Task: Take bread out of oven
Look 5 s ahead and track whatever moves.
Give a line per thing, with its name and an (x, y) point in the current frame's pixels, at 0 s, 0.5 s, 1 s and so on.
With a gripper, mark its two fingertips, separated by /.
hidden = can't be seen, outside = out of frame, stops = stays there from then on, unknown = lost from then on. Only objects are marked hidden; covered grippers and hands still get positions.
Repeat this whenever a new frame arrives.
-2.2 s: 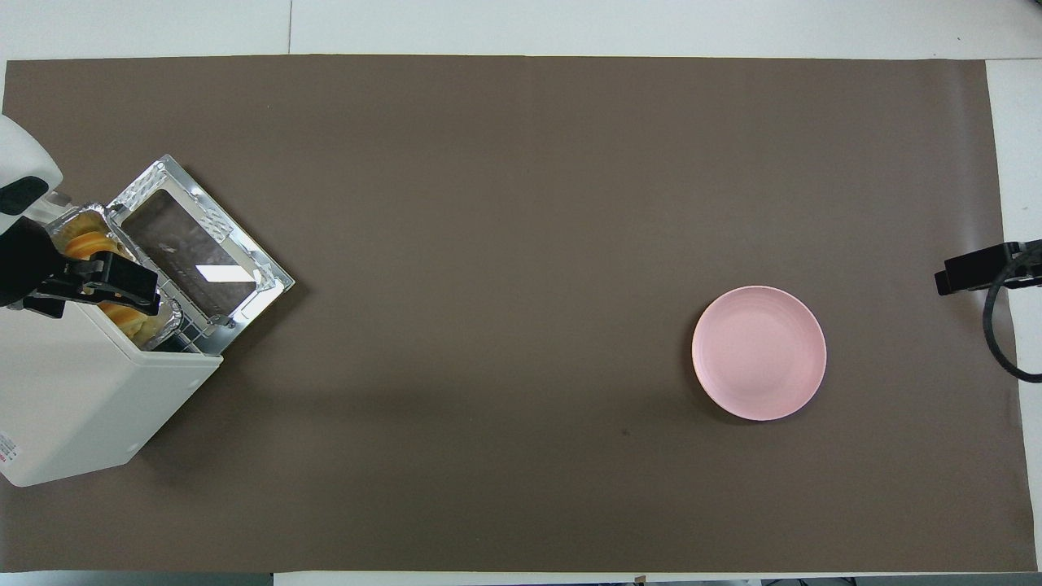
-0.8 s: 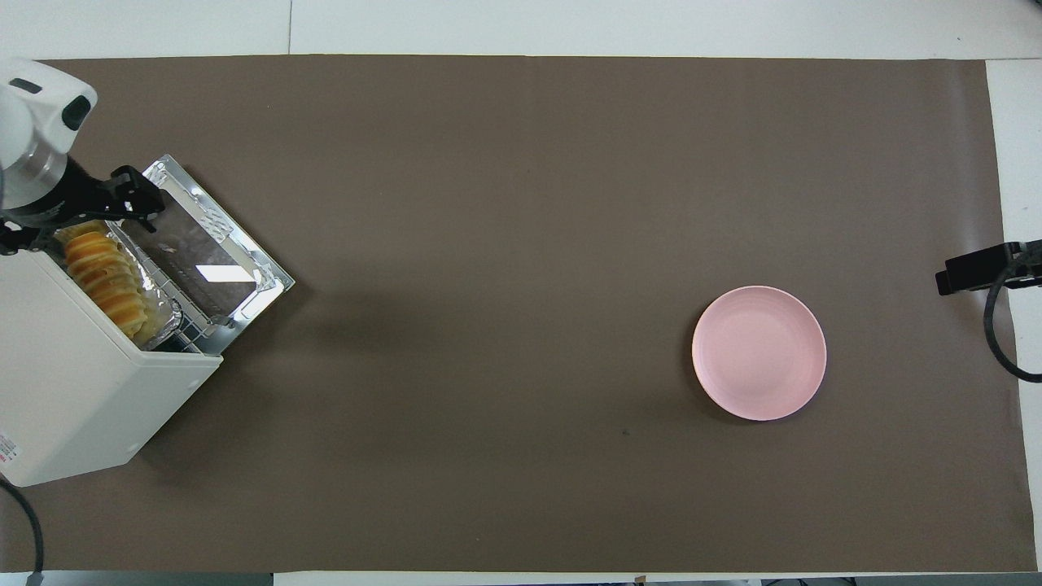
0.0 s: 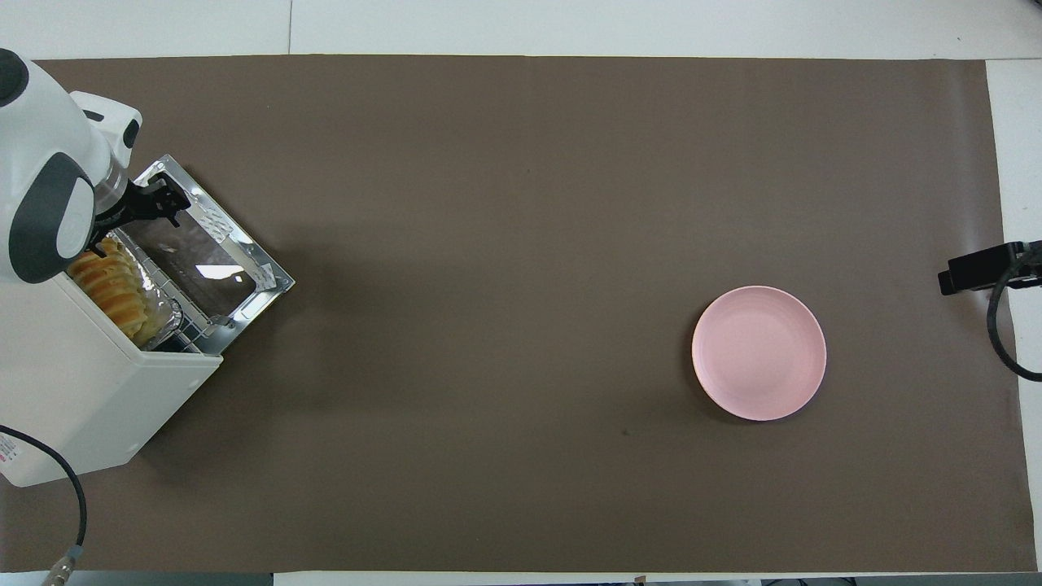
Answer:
aluminium foil tray: (111, 282) (113, 281) (157, 269) (200, 257) (323, 260) (490, 272) (514, 280) (521, 285) stops
golden ridged bread loaf: (106, 282) (109, 281) (155, 263) (202, 245) (329, 247) (498, 258) (517, 269) (521, 277) stops
robot's left gripper: (164, 218)/(96, 247) (190, 242)/(130, 268) (155, 266)/(149, 269) (250, 203)/(249, 204) (482, 227)/(481, 227) (545, 273)/(544, 273) (561, 269)/(533, 269) (445, 194)/(373, 208) (191, 216)/(96, 228) (127, 281)/(27, 294) (147, 294)/(52, 306)
robot's right gripper: (1040, 275)/(948, 283) (1040, 275)/(948, 283) (1040, 275)/(948, 283) (1040, 275)/(948, 283) (1040, 275)/(949, 283) outside/(966, 283) outside/(957, 286) (906, 256)/(821, 259) (683, 261)/(615, 263) (615, 265)/(556, 269) (606, 259)/(553, 265)

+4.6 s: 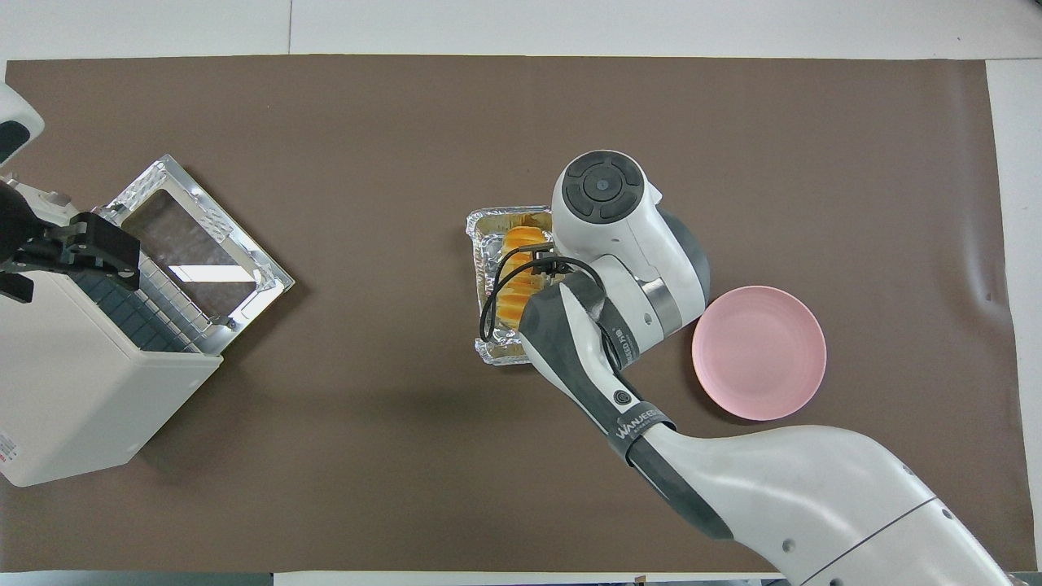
aluminium foil tray: (521, 285) (521, 285) (532, 284) (548, 261) (626, 210) (697, 184) (739, 176) stops
golden ridged bread loaf: (521, 277) (521, 277) (532, 275) (549, 253) (625, 203) (692, 178) (729, 171) stops
robot's left gripper: (125, 294)/(24, 306) (147, 295)/(53, 307) (149, 297)/(55, 308) (166, 302)/(76, 312) (153, 299)/(62, 311) stops
robot's right gripper: (613, 261)/(554, 266) (600, 259)/(556, 265) (577, 260)/(576, 260) (595, 237)/(594, 237) (711, 170)/(709, 170) (762, 166)/(761, 166) (778, 150)/(763, 150) (790, 146)/(732, 151) (757, 170)/(702, 175) (745, 174)/(712, 177) (736, 173)/(730, 174)

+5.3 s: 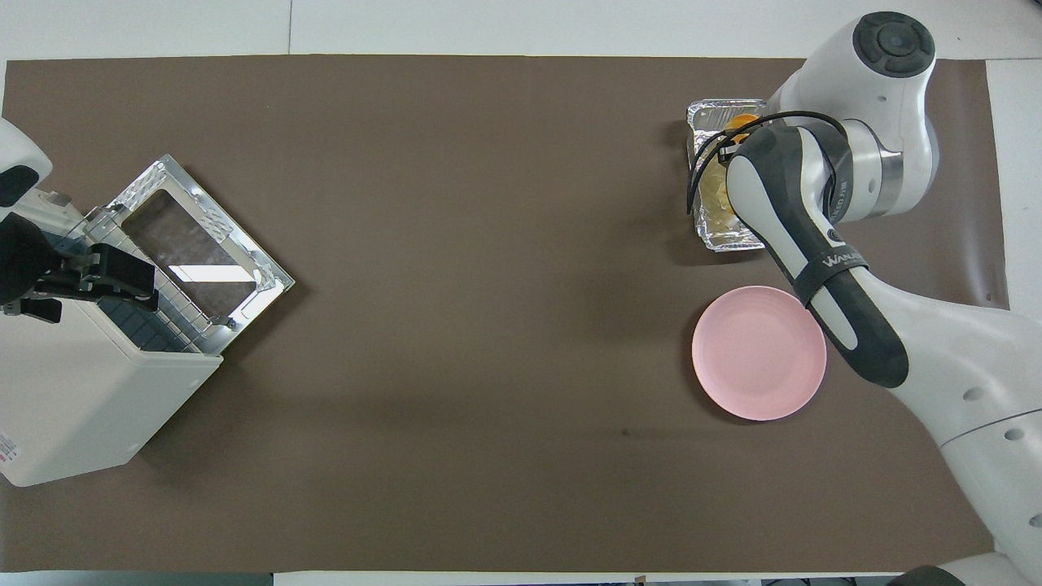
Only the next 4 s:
golden ridged bread loaf: (742, 166) (773, 193) (781, 294) (762, 345) (747, 352) stops
robot's right gripper: (745, 169)/(738, 170) (778, 195)/(771, 195) (787, 310)/(780, 311) (757, 351)/(750, 352) (770, 352)/(735, 356) (873, 275)/(802, 284) (1017, 268)/(926, 287) outside/(981, 318) outside/(962, 303)

